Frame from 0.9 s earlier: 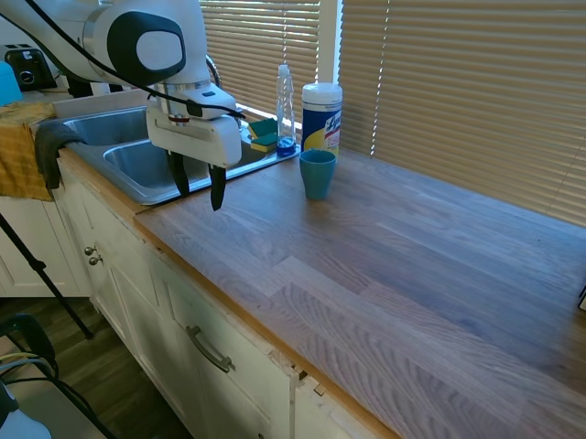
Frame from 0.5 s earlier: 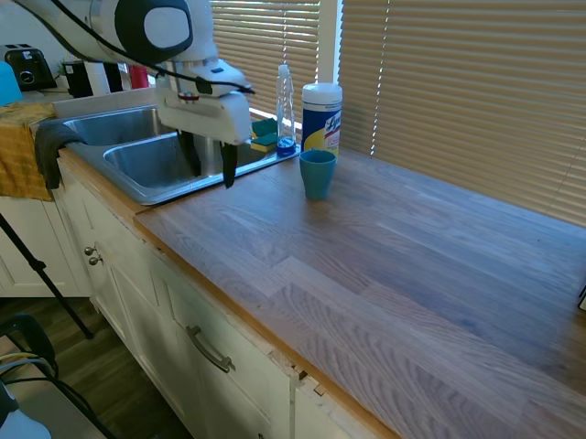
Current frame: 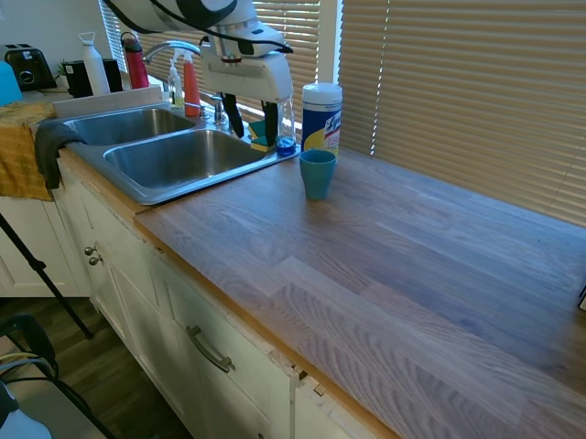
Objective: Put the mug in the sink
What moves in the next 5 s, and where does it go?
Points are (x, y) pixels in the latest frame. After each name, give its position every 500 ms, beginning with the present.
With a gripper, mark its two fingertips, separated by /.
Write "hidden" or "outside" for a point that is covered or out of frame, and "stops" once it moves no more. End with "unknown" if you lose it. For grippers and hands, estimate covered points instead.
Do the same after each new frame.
teal mug: (317, 175) (317, 175) (317, 175) (317, 175) (316, 175) (313, 173) (272, 157) (229, 141) (217, 162) (213, 190) hidden
white robot gripper with black fingers: (241, 137)/(271, 146) (285, 147)/(310, 157) (290, 166)/(316, 176) (292, 171)/(311, 178) (298, 176)/(309, 180) (298, 171)/(303, 173) (258, 155)/(263, 157) (216, 138)/(220, 140) (206, 160)/(210, 161) (204, 191)/(208, 192) (201, 196)/(206, 197)

